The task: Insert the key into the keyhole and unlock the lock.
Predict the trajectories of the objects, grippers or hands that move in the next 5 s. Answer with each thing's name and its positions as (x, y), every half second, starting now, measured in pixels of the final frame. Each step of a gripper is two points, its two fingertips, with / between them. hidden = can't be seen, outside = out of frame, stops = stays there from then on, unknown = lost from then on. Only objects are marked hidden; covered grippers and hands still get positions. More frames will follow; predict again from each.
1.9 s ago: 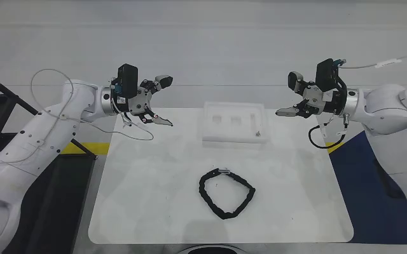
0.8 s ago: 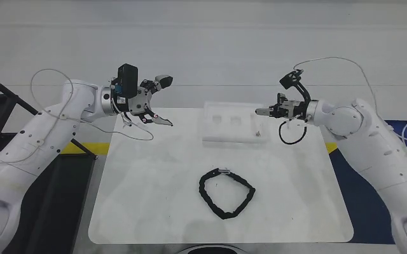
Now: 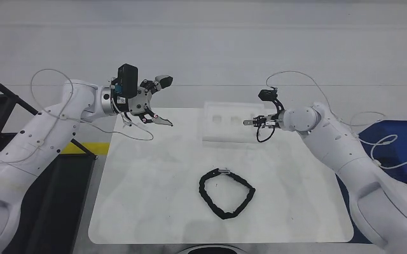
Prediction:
robot's right gripper: (243, 123)/(266, 122) (242, 125)/(265, 124) (241, 127)/(264, 127) (238, 134)/(262, 131) (247, 132)/(260, 131) (251, 134)/(260, 133) (252, 134)/(260, 134) (253, 135)/(259, 135) (257, 134)/(257, 134) (258, 131)/(259, 131) (261, 128)/(261, 128)

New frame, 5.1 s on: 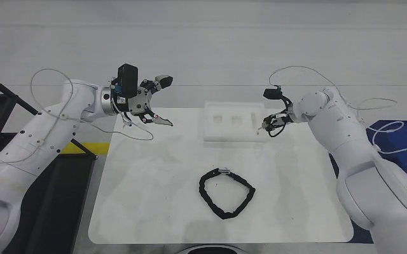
small metal key: (261, 128) (261, 121) (274, 123) (286, 125) (298, 127) stops
robot's left gripper: (173, 78)/(172, 127) (173, 78)/(172, 127) (173, 78)/(172, 127) (173, 78)/(173, 126) (198, 111)/(195, 152) (211, 136)/(203, 172) (211, 136)/(203, 172) (215, 143)/(211, 178) (217, 147)/(215, 180) (223, 155)/(221, 183) (225, 164)/(223, 180)
robot's right gripper: (262, 126)/(262, 126) (263, 120)/(263, 120) (290, 131)/(290, 131) (303, 126)/(302, 126) stops

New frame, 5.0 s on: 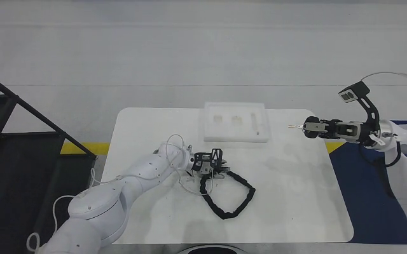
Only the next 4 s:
small metal key: (298, 127) (298, 127) (301, 128) (304, 131) (307, 142) (306, 145) (300, 146) (299, 144) (298, 142)
black chain lock: (227, 193) (227, 188) (232, 176) (241, 161) (246, 156) (246, 158) (251, 146) (259, 145) (264, 148)
robot's left gripper: (225, 164)/(223, 180) (228, 162)/(227, 165) (238, 155)/(237, 158) (253, 153)/(252, 157) (259, 139)/(258, 143) (259, 139)/(258, 143) (264, 130)/(264, 134) (276, 130)/(276, 134) (283, 134)/(282, 138)
robot's right gripper: (303, 126)/(302, 126) (303, 126)/(302, 126) (303, 126)/(302, 126) (307, 129)/(307, 129) (313, 145)/(312, 145) (313, 145)/(312, 145) (303, 145)/(303, 145) (305, 144)/(305, 144) (299, 144)/(299, 144)

